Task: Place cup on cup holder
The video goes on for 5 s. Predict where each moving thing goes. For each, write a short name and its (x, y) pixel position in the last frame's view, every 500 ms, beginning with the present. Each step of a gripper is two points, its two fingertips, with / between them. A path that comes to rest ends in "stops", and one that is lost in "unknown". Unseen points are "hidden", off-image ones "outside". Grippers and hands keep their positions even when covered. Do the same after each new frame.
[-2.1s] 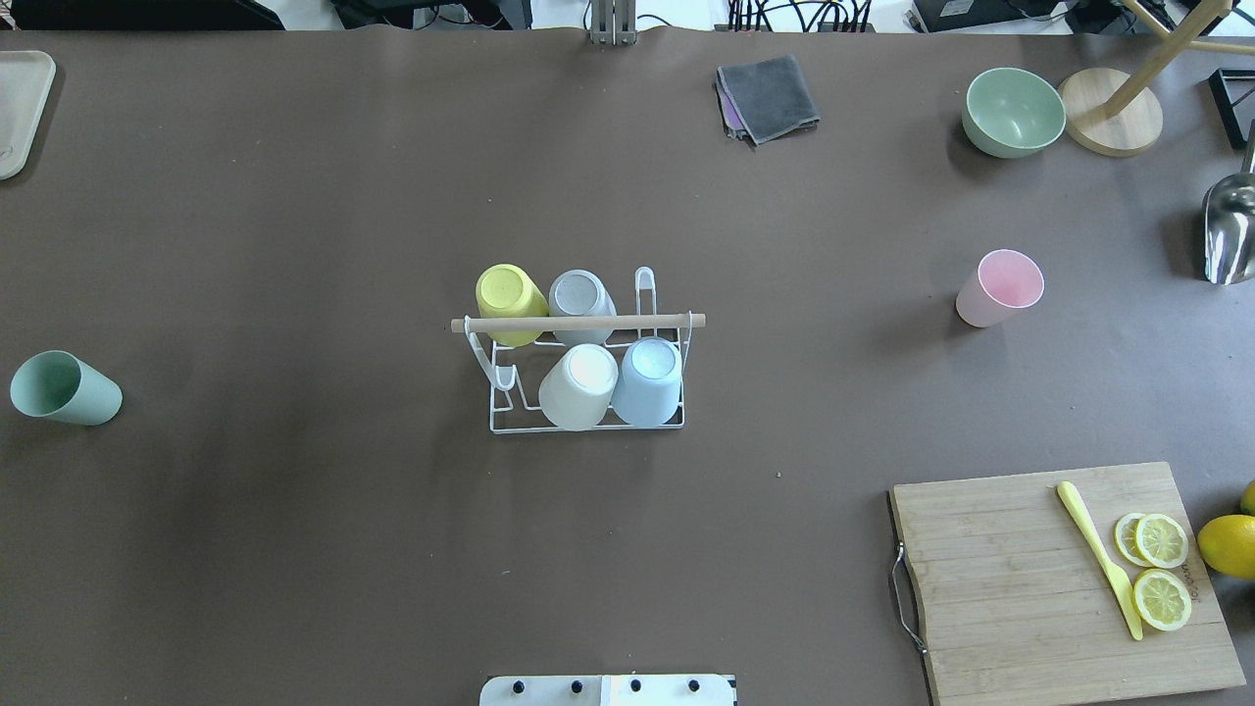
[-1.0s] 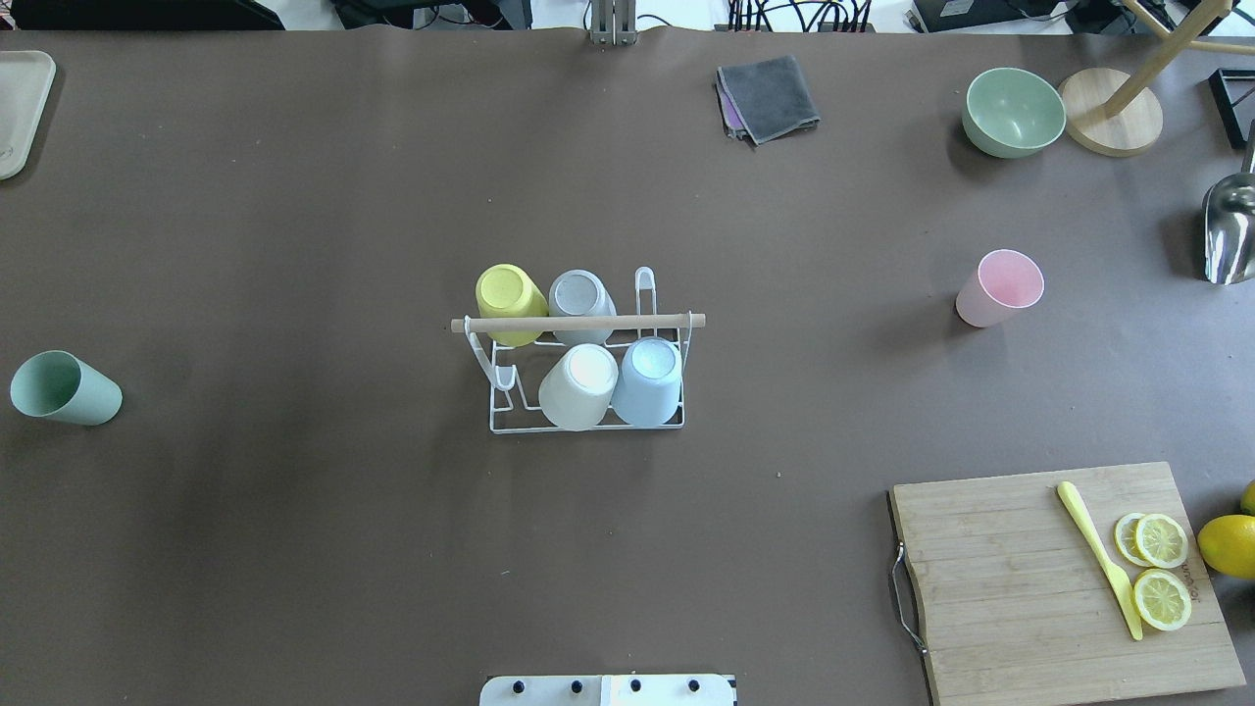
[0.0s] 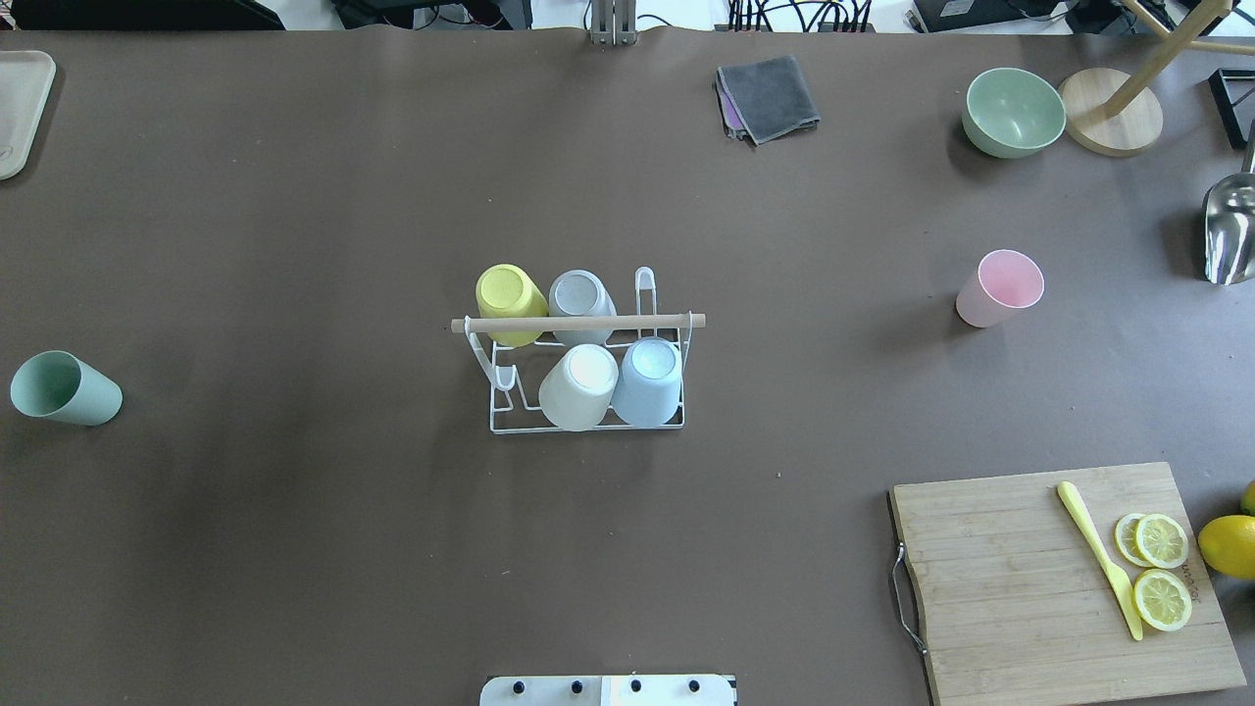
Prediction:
robot's left gripper: outside outside outside outside outside outside/(5, 218) outside/(36, 245) (12, 253)/(82, 274) (42, 293)/(109, 314) (49, 329)/(111, 352) (53, 348)/(115, 371)
robot's right gripper: outside (1215, 271)/outside (1097, 259)/(1169, 222) (998, 200)/(1062, 159) (924, 226)/(974, 177) (915, 250)/(951, 195) (922, 266)/(950, 209) (922, 276)/(941, 218) (921, 297)/(928, 239) (933, 302)/(932, 244) (943, 320)/(940, 260)

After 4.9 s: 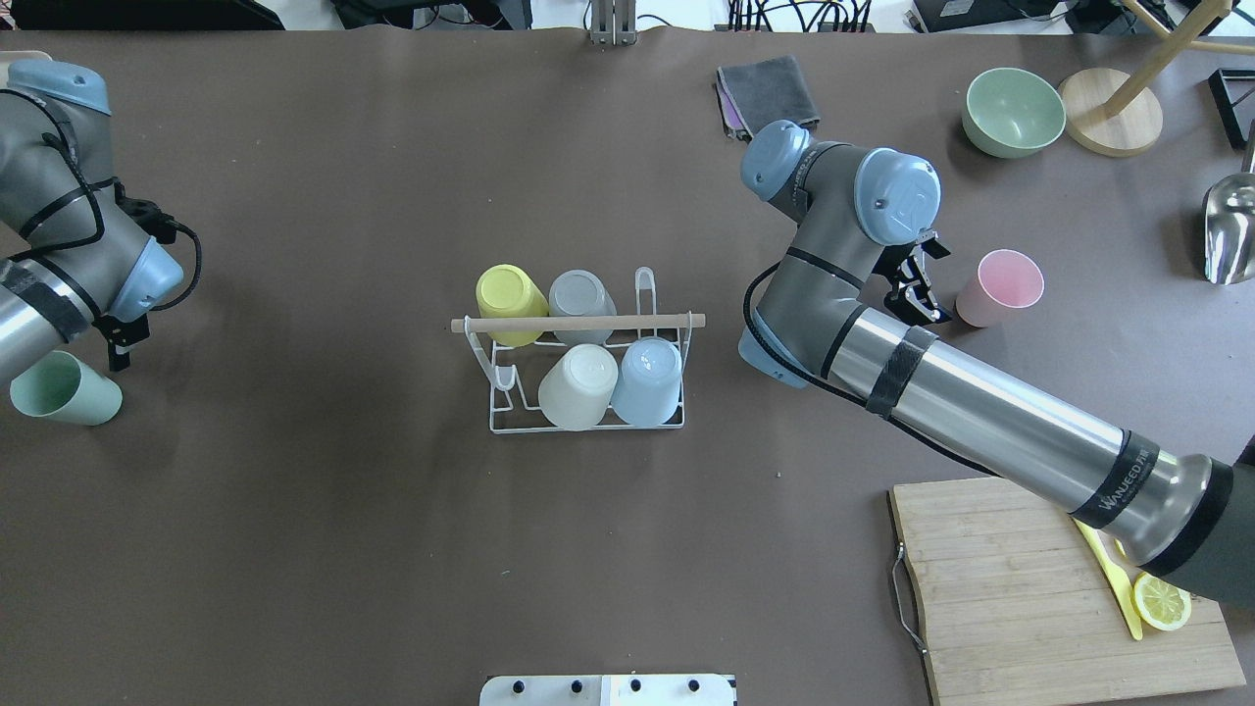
pink cup: (1000, 288) (1000, 288) (1000, 288) (1001, 289) (1004, 290) (1010, 293) (1017, 296) (1024, 299) (1034, 300) (1040, 301) (1045, 303)
robot's left gripper: (54, 346)/(115, 369) (45, 359)/(109, 381) (41, 368)/(106, 388) (43, 373)/(109, 391) (49, 378)/(114, 396) (53, 384)/(119, 402) (51, 385)/(118, 402) (48, 388)/(116, 406) (45, 393)/(109, 411) (50, 398)/(104, 413) (43, 401)/(93, 414)
robot's right gripper: (941, 317)/(939, 258) (956, 326)/(951, 266) (962, 331)/(954, 270) (974, 333)/(964, 272) (984, 337)/(974, 276) (995, 342)/(985, 281) (1007, 345)/(996, 283) (1022, 348)/(1011, 286) (1035, 347)/(1024, 284) (1044, 347)/(1033, 284) (1050, 348)/(1039, 285)

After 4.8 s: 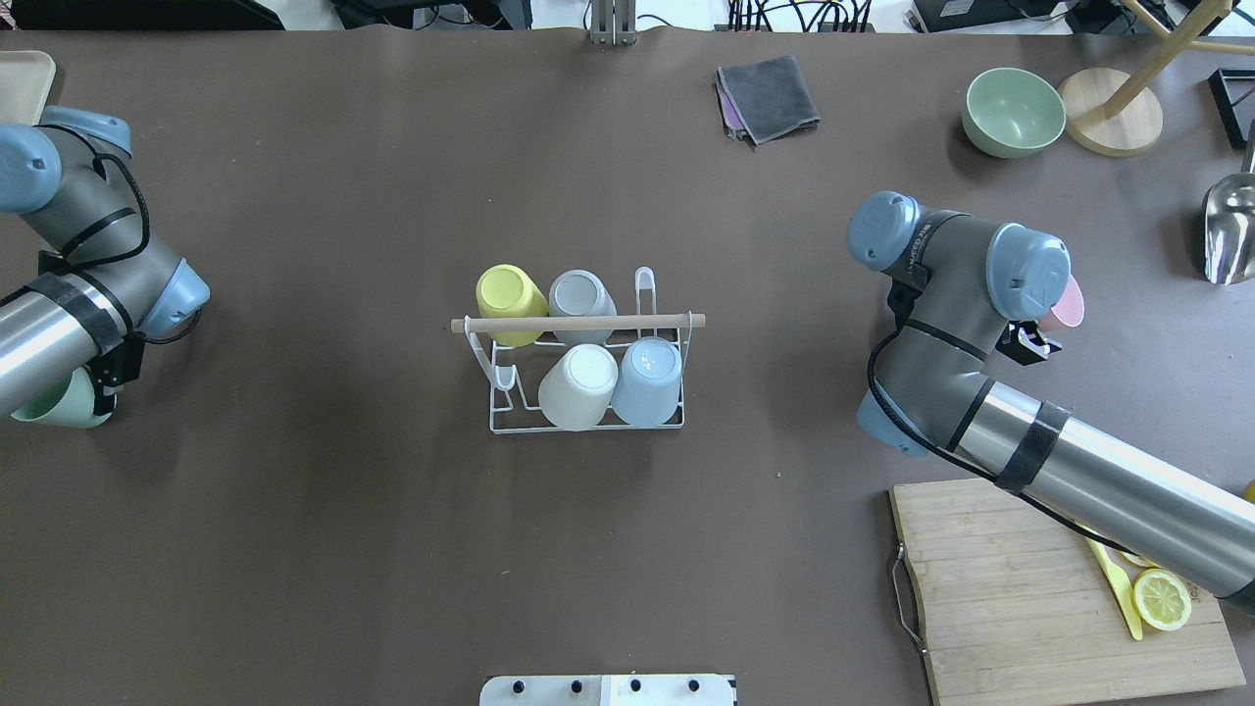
mint green cup: (63, 392) (45, 377) (22, 352) (4, 328) hidden hidden hidden (43, 127) (119, 104) (175, 76) (233, 64)
pink cup: (1043, 302) (1048, 303) (1060, 305) (1075, 305) (1074, 303) (1073, 300) hidden hidden (1071, 299) stops
robot's left gripper: (50, 402)/(99, 415) (35, 398)/(87, 412) outside/(46, 373) outside outside outside outside (11, 121)/(77, 155) (106, 76)/(168, 106) (161, 50)/(219, 81) (223, 35)/(276, 69)
robot's right gripper: (1047, 347)/(1036, 284) (1051, 348)/(1040, 285) (1052, 350)/(1041, 287) (1051, 350)/(1040, 287) (1058, 337)/(1047, 274) (1085, 322)/(1073, 257) (1122, 303)/(1114, 241) (1138, 287)/(1131, 225) (1139, 286)/(1132, 223) (1127, 292)/(1120, 231) (1107, 297)/(1089, 236)

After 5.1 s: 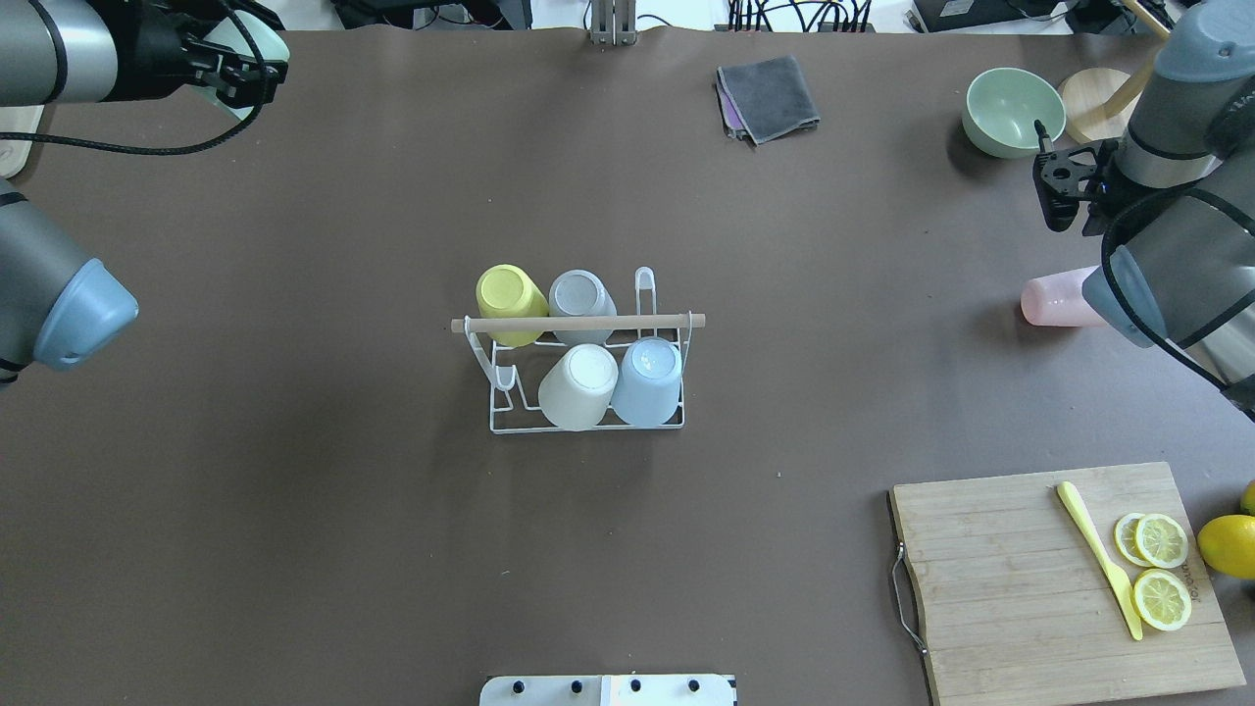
mint green cup: (239, 63) (304, 95) (369, 126) (424, 150) (455, 170) (478, 247) (495, 323) (492, 347) (497, 340) (498, 345) (498, 351)
pink cup: (1071, 298) (1071, 298) (1071, 298) (1071, 298) (1071, 298) (1071, 298) (1071, 297) (1090, 277) (1085, 261) (1045, 239) (1000, 215)
robot's left gripper: (231, 37)/(284, 72) (304, 59)/(351, 98) (373, 95)/(414, 138) (429, 117)/(467, 162) (457, 130)/(500, 177) (489, 190)/(536, 240) (496, 283)/(542, 338) (492, 307)/(536, 362) (494, 302)/(540, 351) (494, 309)/(539, 357) (495, 314)/(539, 362)
robot's right gripper: (1104, 299)/(1085, 238) (1079, 311)/(1052, 253) (1071, 319)/(1045, 262) (1071, 325)/(1044, 268) (1059, 328)/(1035, 271) (1060, 331)/(1036, 275) (1058, 328)/(1042, 284) (1079, 307)/(1066, 263) (1071, 288)/(1068, 246) (1028, 256)/(1033, 214) (983, 235)/(982, 189)

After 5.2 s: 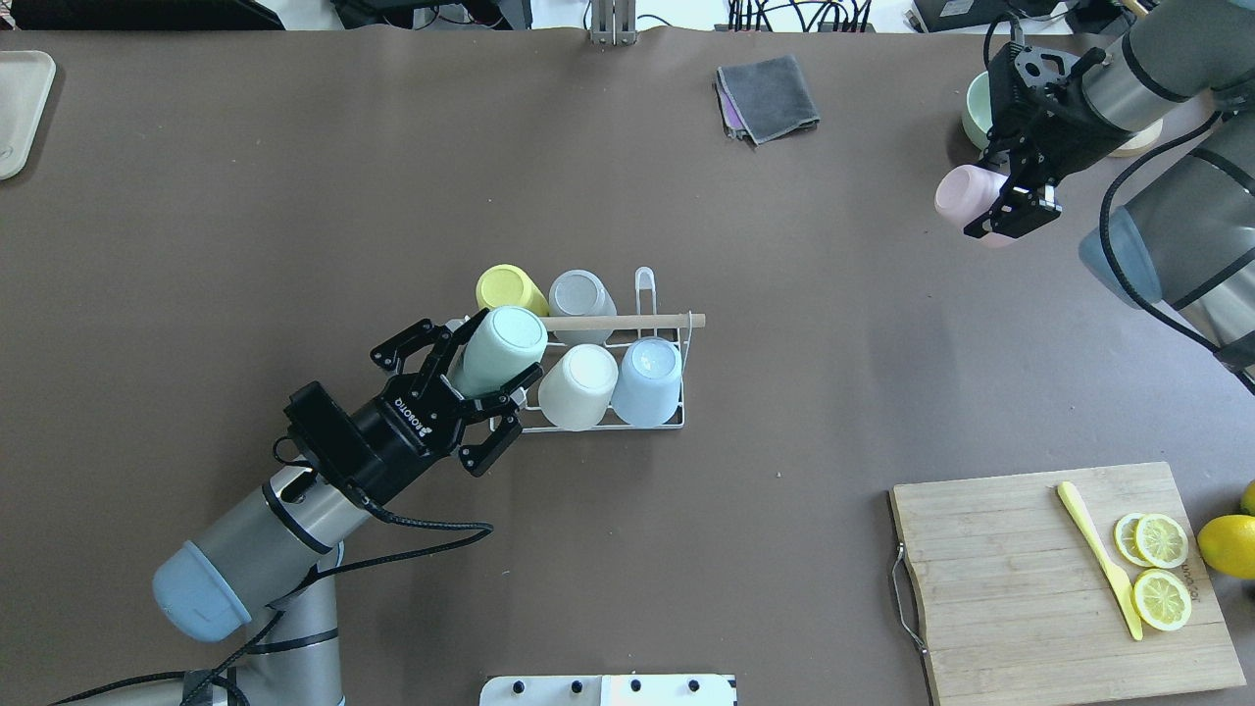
mint green cup: (498, 353) (498, 355) (499, 355) (502, 356) (500, 358) (506, 374) (506, 384) stops
pink cup: (982, 206) (953, 149) (946, 103) (905, 96) (820, 94) (741, 102) (672, 156) (636, 232) (642, 261) (645, 265) (644, 291)
robot's left gripper: (495, 315)/(539, 363) (495, 317)/(539, 365) (496, 317)/(540, 363) (498, 319)/(542, 365) (495, 322)/(539, 368) (488, 322)/(537, 373) (469, 315)/(529, 379) (450, 284)/(515, 351) (394, 233)/(467, 304) (314, 158)/(398, 226) (132, 122)/(226, 174)
robot's right gripper: (964, 230)/(962, 183) (939, 178)/(942, 123) (925, 122)/(947, 66) (876, 119)/(905, 68) (792, 112)/(821, 63) (710, 106)/(736, 59) (645, 166)/(669, 116) (607, 249)/(628, 193) (614, 279)/(633, 223) (619, 280)/(638, 225) (628, 287)/(655, 212)

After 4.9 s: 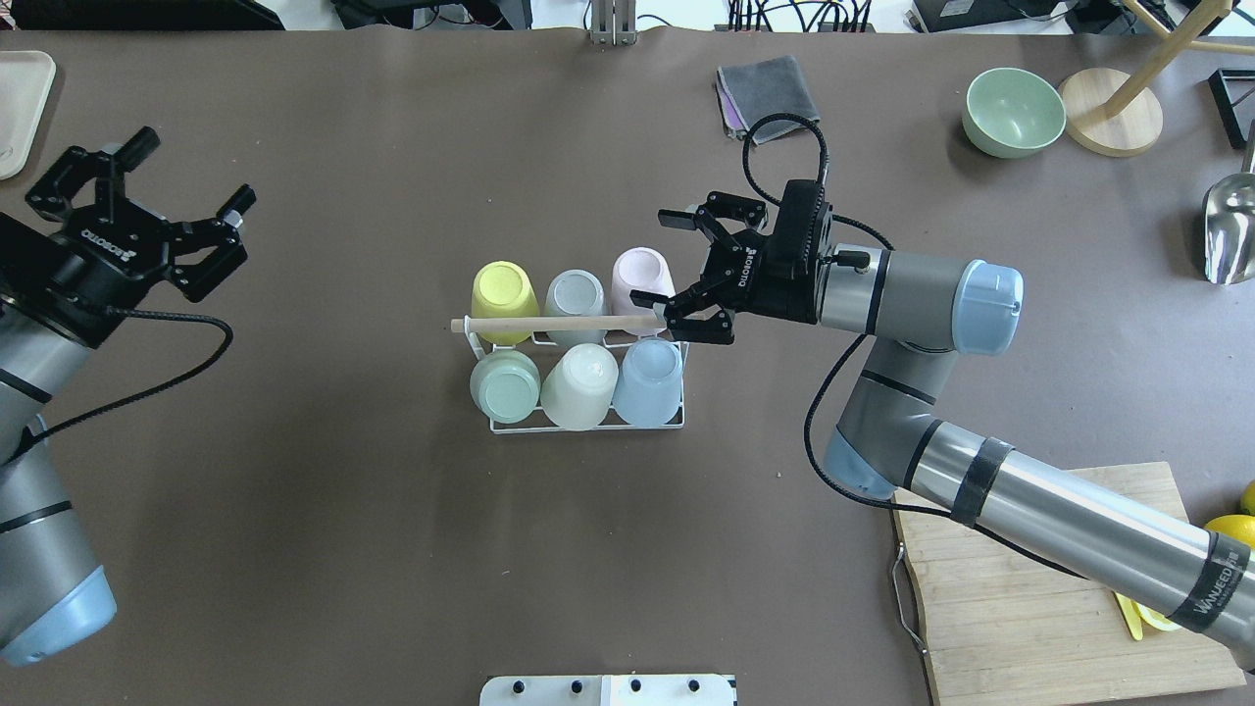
robot's left gripper: (162, 132)/(254, 186) (80, 104)/(176, 155) outside/(78, 169) outside outside outside outside outside stops
robot's right gripper: (627, 288)/(653, 216) (661, 243)/(685, 170) (819, 218)/(840, 165) (1032, 241)/(1080, 221) outside outside outside outside stops

